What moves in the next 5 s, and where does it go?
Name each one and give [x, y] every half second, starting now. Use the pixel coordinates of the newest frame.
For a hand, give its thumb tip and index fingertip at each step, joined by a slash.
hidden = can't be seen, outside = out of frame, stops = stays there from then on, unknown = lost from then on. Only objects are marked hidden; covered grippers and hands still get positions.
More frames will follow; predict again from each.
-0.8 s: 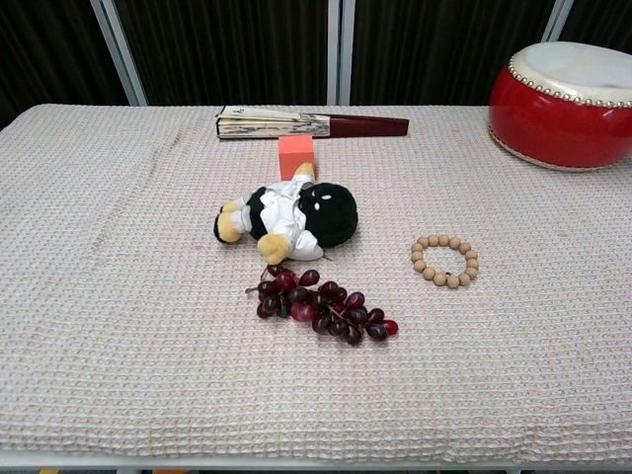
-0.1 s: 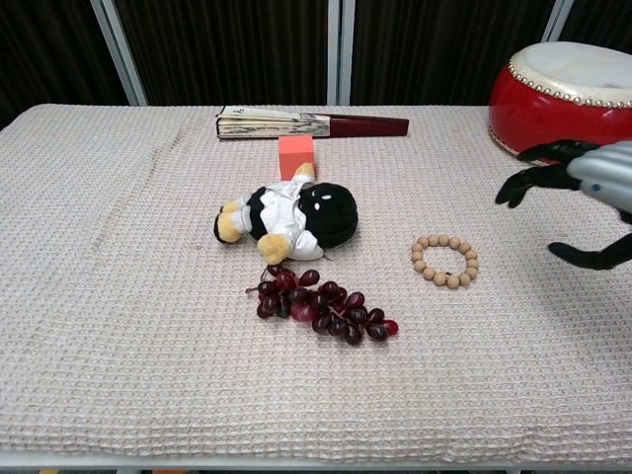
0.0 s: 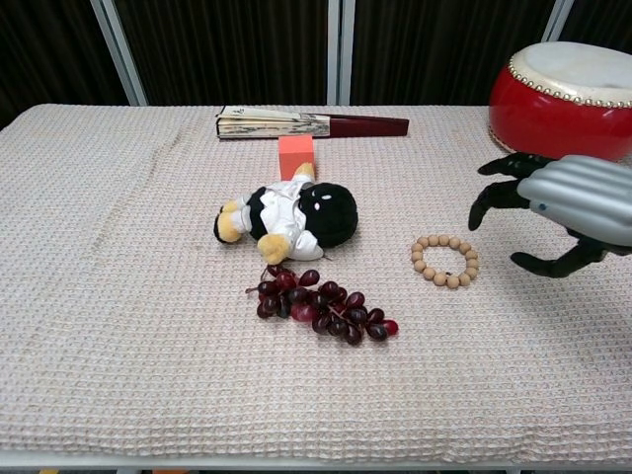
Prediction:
wooden bead bracelet: [444, 261] [444, 261] [444, 261] [446, 253] [476, 181] [500, 135] [491, 136] [460, 162] [440, 144] [424, 140] [413, 144]
five-fingered robot hand: [512, 257]/[472, 227] [469, 273]/[438, 254] [473, 285]/[445, 269] [468, 272]/[457, 255] [486, 185]/[481, 170] [514, 109]/[493, 96] [511, 88]/[464, 99] [473, 105]/[419, 149] [458, 94]/[412, 119] [442, 106]/[399, 110] [433, 112]/[388, 115]

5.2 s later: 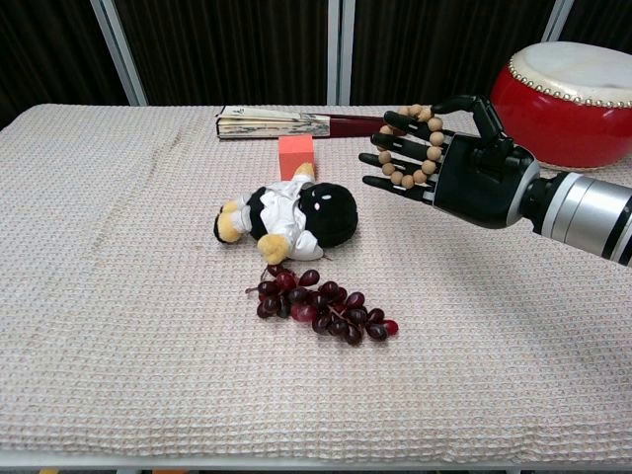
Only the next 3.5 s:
wooden bead bracelet: [410, 146] [408, 142] [415, 139] [415, 139] [438, 138] [489, 139] [503, 182] [497, 231]
five-fingered robot hand: [433, 109]/[386, 117] [431, 108]/[383, 113] [441, 116]/[377, 108] [449, 138]/[381, 108] [455, 142]/[405, 122] [482, 144]/[460, 144] [505, 184]/[490, 190] [518, 227]/[506, 213]

